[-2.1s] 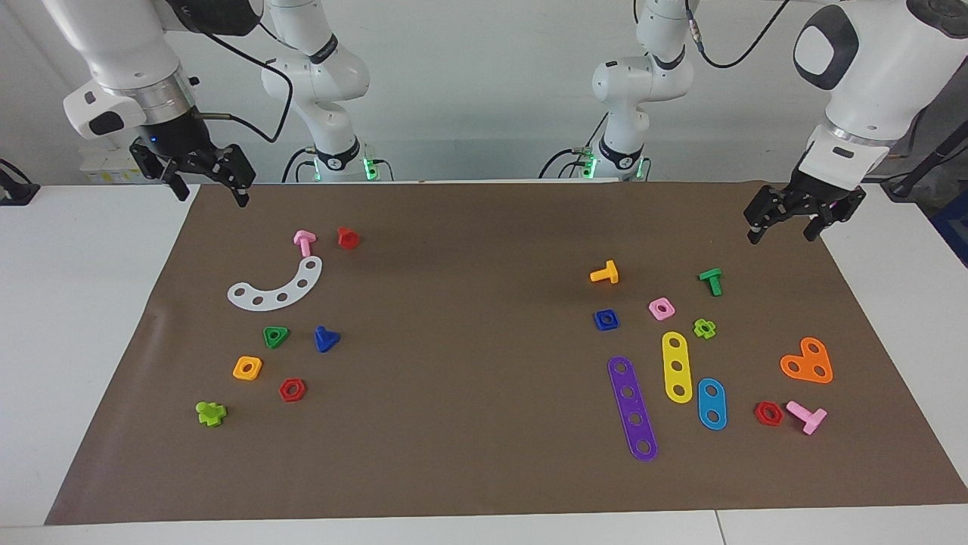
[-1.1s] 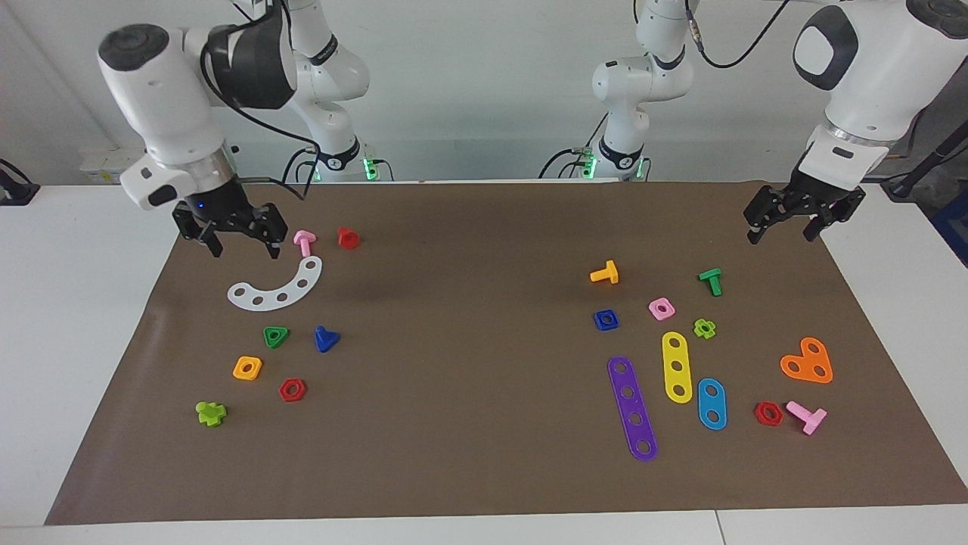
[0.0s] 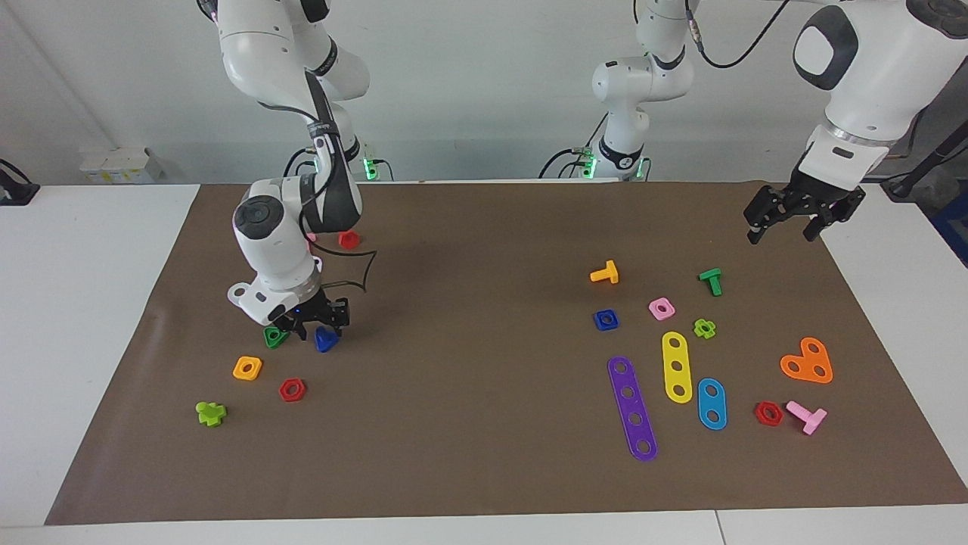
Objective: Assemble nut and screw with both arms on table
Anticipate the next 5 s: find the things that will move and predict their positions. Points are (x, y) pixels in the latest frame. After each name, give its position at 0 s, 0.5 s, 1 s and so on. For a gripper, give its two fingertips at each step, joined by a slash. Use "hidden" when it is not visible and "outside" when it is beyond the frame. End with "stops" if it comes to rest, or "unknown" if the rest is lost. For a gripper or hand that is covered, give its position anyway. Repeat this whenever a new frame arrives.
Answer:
blue triangular-head screw: (325, 339) (325, 339) (325, 339) (325, 339) (323, 339) (323, 334) (385, 315) (470, 311) (487, 320) (498, 321) (498, 322)
robot's left gripper: (757, 239)/(809, 235) (757, 239)/(809, 235) (757, 239)/(809, 235) (757, 239)/(809, 235) (756, 239)/(808, 235) (759, 238)/(811, 235) (760, 238)/(812, 234) (755, 239)/(806, 235) (724, 246)/(773, 245) (660, 284)/(702, 278) (613, 312)/(650, 304)
robot's right gripper: (304, 337)/(338, 333) (312, 340)/(333, 337) (312, 341)/(332, 339) (312, 340)/(332, 338) (318, 339)/(327, 338) (310, 333)/(319, 332) (378, 313)/(388, 314) (466, 310)/(475, 312) (484, 319)/(493, 321) (488, 319)/(509, 323) (424, 301)/(468, 312)

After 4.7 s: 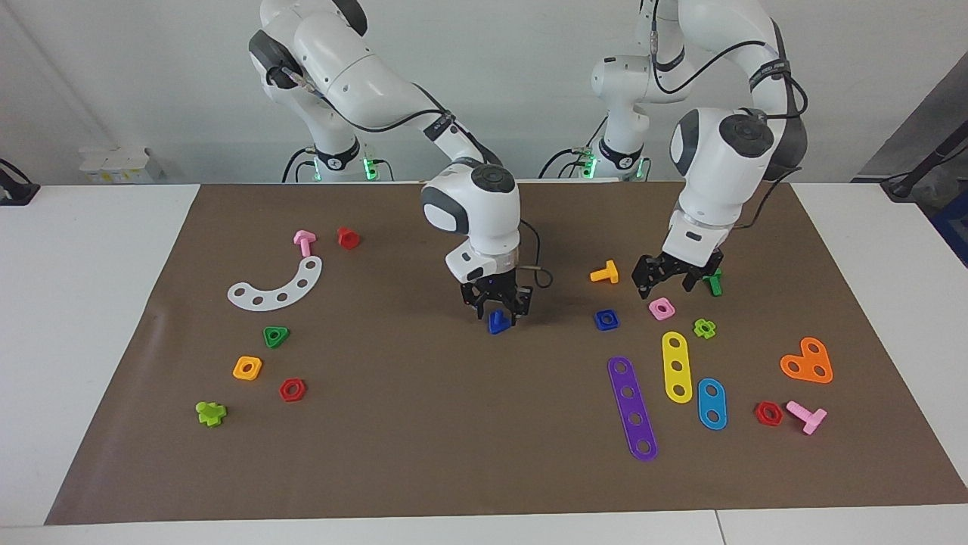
blue square nut: (605, 319) (605, 319) (605, 319) (602, 320) (598, 321) (580, 317) (538, 309) (509, 306) (504, 304) stops
robot's left gripper: (642, 297)/(682, 290) (597, 321)/(632, 314) (594, 324)/(625, 318) (601, 324)/(619, 321) (602, 325)/(621, 321) (569, 322)/(589, 318) (522, 313)/(542, 309) (500, 311)/(521, 308) (494, 310)/(514, 307) stops
robot's right gripper: (476, 317)/(510, 324) (380, 296)/(427, 307) (252, 259)/(304, 267) (188, 197)/(242, 201) (199, 193)/(253, 197) stops

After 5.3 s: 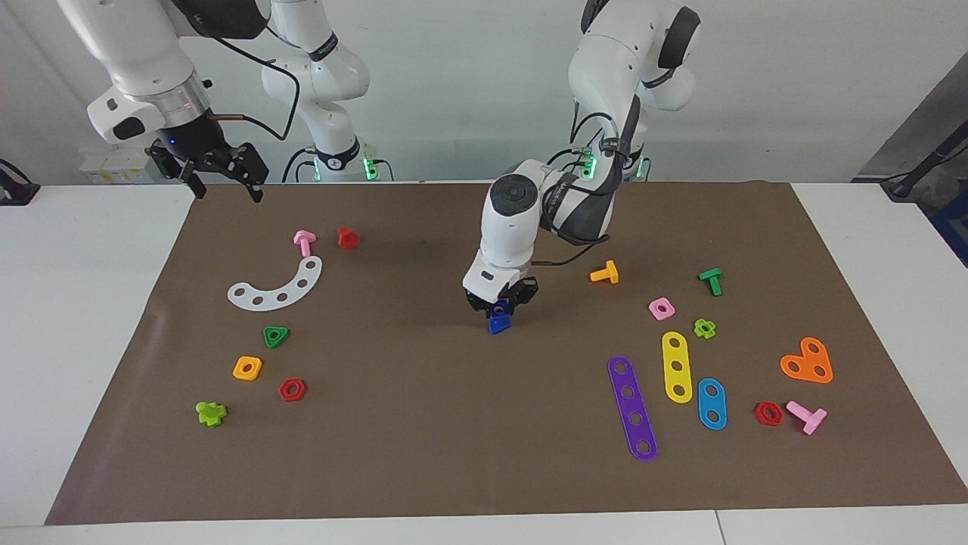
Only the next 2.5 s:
robot's left gripper: (489, 314)/(509, 311) (490, 316)/(509, 312) (488, 318)/(511, 314) (482, 319)/(520, 313) (568, 320)/(610, 309) (710, 255)/(760, 248)

